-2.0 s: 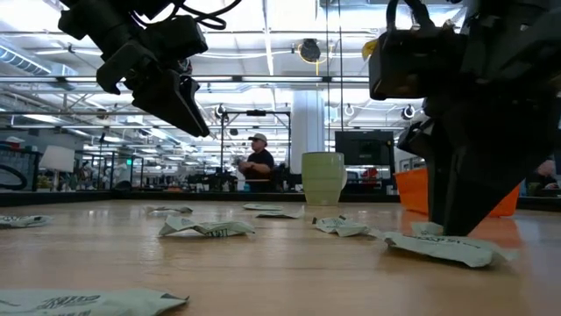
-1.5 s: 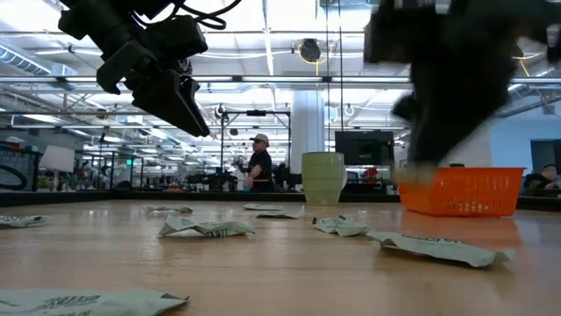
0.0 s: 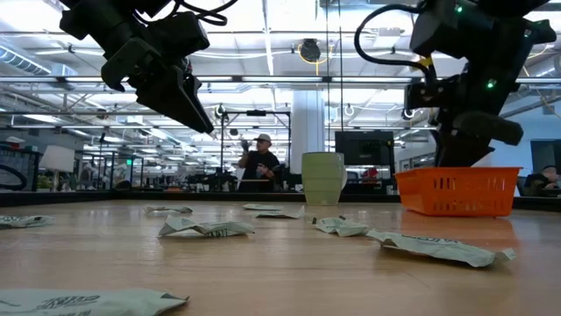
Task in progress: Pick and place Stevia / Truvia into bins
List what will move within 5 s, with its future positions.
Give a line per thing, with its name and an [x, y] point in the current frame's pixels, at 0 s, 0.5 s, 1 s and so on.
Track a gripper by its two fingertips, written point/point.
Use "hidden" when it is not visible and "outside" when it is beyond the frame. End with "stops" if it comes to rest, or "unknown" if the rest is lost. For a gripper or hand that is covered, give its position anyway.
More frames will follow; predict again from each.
crumpled pale green sweetener packet: hidden hidden hidden hidden hidden hidden hidden [12, 121] [187, 95] [243, 99] [255, 100]
robot's left gripper: [212, 130]/[205, 129] [163, 159]/[150, 158] outside outside outside outside outside [16, 130]/[13, 129] [192, 91]/[193, 91] [244, 94]/[245, 95] [259, 93]/[261, 93]
robot's right gripper: [438, 181]/[436, 178] [406, 151]/[406, 149] [346, 72]/[348, 75] [332, 31]/[334, 37] [329, 14]/[332, 19] [330, 24]/[333, 29] [331, 34]/[334, 40] [305, 67]/[310, 73] [277, 93]/[280, 104] [269, 90]/[273, 101] [271, 85]/[275, 96]

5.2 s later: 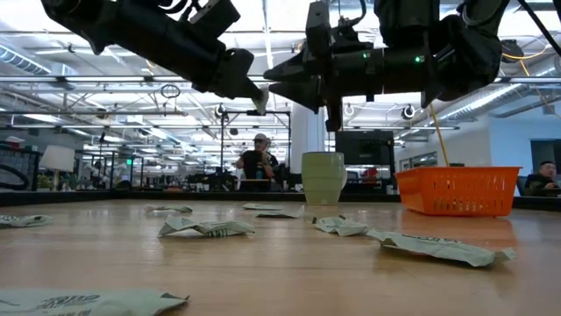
crumpled pale green sweetener packet: [260, 100] [225, 203] [221, 205] stops
flat pale green sweetener packet: [263, 207] [263, 207] [263, 207] [263, 207] [263, 207] [264, 190] [321, 174] [416, 164] [449, 183] hidden hidden
robot's left gripper: [258, 92]/[261, 93] [259, 91]/[262, 92] [222, 32]/[224, 31] [198, 33]/[200, 32] [200, 39]/[202, 38] [200, 39]/[202, 38] [196, 50]/[197, 49] [197, 49]/[198, 48] [199, 46]/[200, 45] [181, 70]/[180, 69] [168, 83]/[167, 81]
robot's right gripper: [272, 78]/[276, 88] [267, 94]/[272, 102] [269, 141]/[274, 145] [255, 170]/[265, 172] [267, 207]/[277, 206] [275, 206]/[276, 206] [330, 123]/[330, 123] [442, 147]/[442, 147] [448, 179]/[451, 178] [404, 143]/[409, 143] [298, 131]/[305, 140]

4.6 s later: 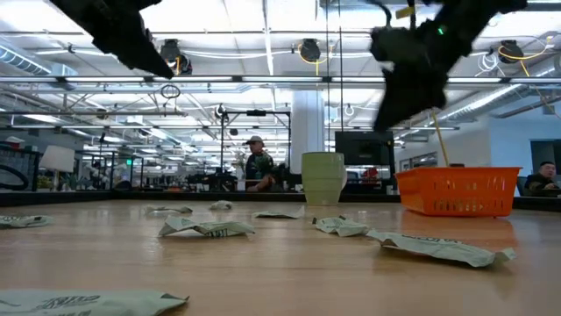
pale green sweetener packet with bent corner: [280, 213] [280, 213] [280, 213] [281, 213] [283, 214] [299, 159] [415, 149] [450, 154] [455, 176] [454, 204] hidden
robot's right gripper: [375, 123]/[380, 127] [298, 156]/[306, 164] [301, 175]/[310, 181] [302, 202]/[311, 208] [301, 208]/[308, 213] [292, 149]/[292, 149] [414, 117]/[414, 117] [446, 139]/[446, 139] [445, 139]/[449, 139] [432, 135]/[439, 137] [371, 94]/[375, 100]

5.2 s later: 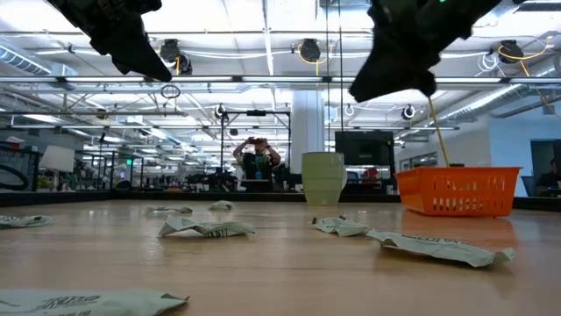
wrinkled pale green sweetener packet: [342, 226] [342, 226] [339, 227] [332, 228] [327, 226] [330, 220] [380, 137] [433, 160] [448, 193] hidden hidden
robot's left gripper: [171, 80]/[170, 78] [181, 68]/[181, 66] [203, 31]/[203, 28] [186, 63]/[185, 60] stops
robot's right gripper: [353, 92]/[358, 97] [282, 120]/[287, 126] [295, 153]/[299, 159] [335, 192]/[336, 197] [324, 223]/[326, 227] [327, 215]/[327, 215] [366, 99]/[366, 99] [438, 143]/[438, 143] [441, 178]/[442, 178] [418, 131]/[421, 133] outside

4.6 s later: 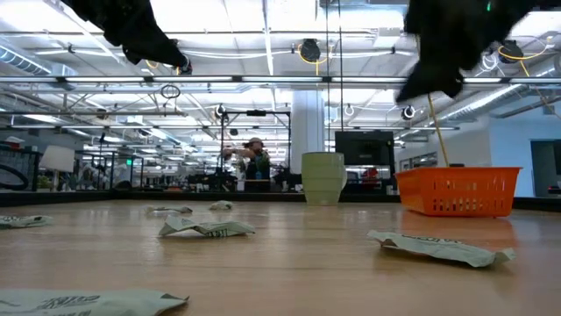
printed pale green sweetener packet: [441, 248] [441, 248] [441, 248] [438, 240] [435, 229] [442, 193] [451, 159] [443, 197] hidden hidden hidden
robot's left gripper: [185, 64]/[185, 62] [185, 65]/[185, 62] [185, 65]/[185, 62] [182, 68]/[182, 65] [180, 71]/[180, 69] [180, 71]/[180, 68] [180, 71]/[180, 68] [180, 72]/[179, 70] [171, 96]/[171, 94] [187, 132]/[187, 130] [212, 179]/[221, 175]
robot's right gripper: [397, 94]/[399, 99] outside/[376, 2] [407, 137]/[398, 153] [412, 204]/[408, 208] [434, 244]/[432, 244] [419, 109]/[419, 109] [453, 158]/[454, 158] [428, 170]/[432, 169] [348, 86]/[353, 91] [348, 76]/[351, 83] [352, 76]/[355, 82]

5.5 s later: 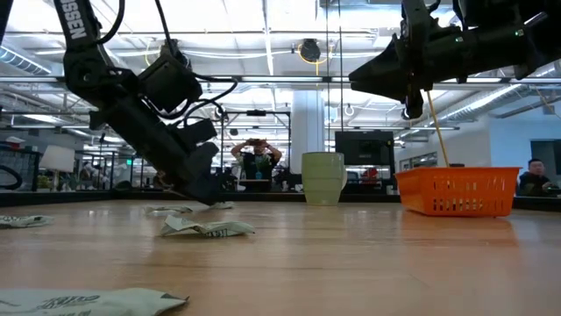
crumpled pale green sweetener packet: [219, 205] [282, 168] [345, 130] hidden hidden hidden hidden hidden hidden hidden hidden
robot's left gripper: [218, 206]/[224, 206] [239, 189]/[240, 189] [326, 116]/[326, 116] [413, 138]/[414, 137] [417, 147]/[422, 145] [400, 142]/[412, 138] [256, 89]/[252, 84] [120, 161]/[107, 160] [62, 188]/[28, 188] [53, 188]/[16, 188] [53, 188]/[16, 188]
robot's right gripper: [352, 77]/[354, 84] [352, 77]/[354, 84] [354, 55]/[356, 63] [368, 41]/[369, 47] [395, 57]/[395, 62] [396, 53]/[395, 59] [379, 39]/[377, 46] [329, 55]/[326, 61] [241, 97]/[238, 102] [211, 178]/[213, 181] [231, 237]/[232, 234]

